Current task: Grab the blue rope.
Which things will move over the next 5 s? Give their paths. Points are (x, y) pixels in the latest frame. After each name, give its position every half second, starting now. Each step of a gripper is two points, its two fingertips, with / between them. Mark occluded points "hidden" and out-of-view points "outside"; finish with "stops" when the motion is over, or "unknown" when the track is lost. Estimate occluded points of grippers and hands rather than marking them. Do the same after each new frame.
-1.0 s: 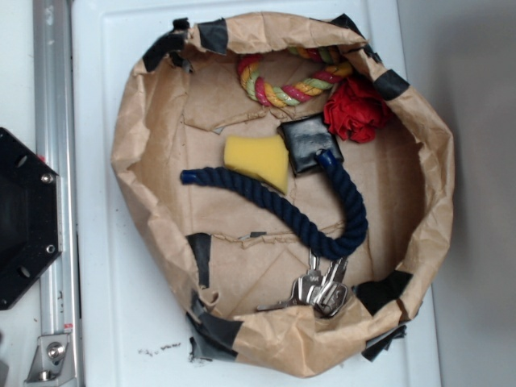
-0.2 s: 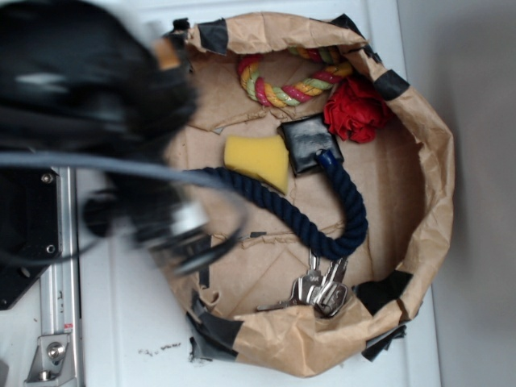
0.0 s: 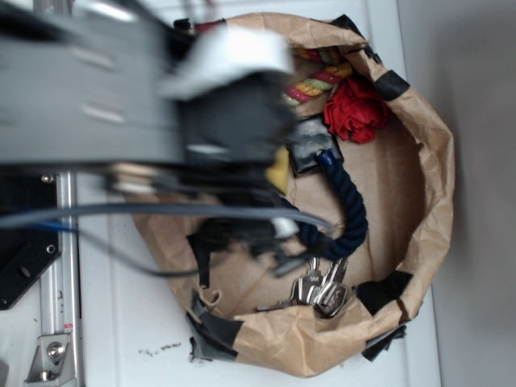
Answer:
dark blue rope: (293, 211) (292, 211) (278, 211) (259, 209) hidden (253, 202) (253, 202) (253, 202) (253, 202) (261, 194) (270, 173)
yellow sponge: (257, 160) hidden (252, 152) (250, 148) (250, 147) (250, 147) hidden hidden (251, 144) (250, 142) (248, 135)
bunch of silver keys: (316, 289) (316, 290) (306, 293) (283, 295) (276, 293) (276, 293) (276, 293) hidden hidden hidden (289, 285)
black robot gripper: (246, 113)/(242, 177) (337, 163)/(333, 228) (327, 181)/(321, 246) (279, 205)/(270, 266) (258, 165)/(252, 226) (312, 118)/(305, 182) (318, 165)/(305, 226) (312, 189)/(298, 249) (305, 214)/(292, 273) (306, 218)/(300, 247) (310, 179)/(307, 200)

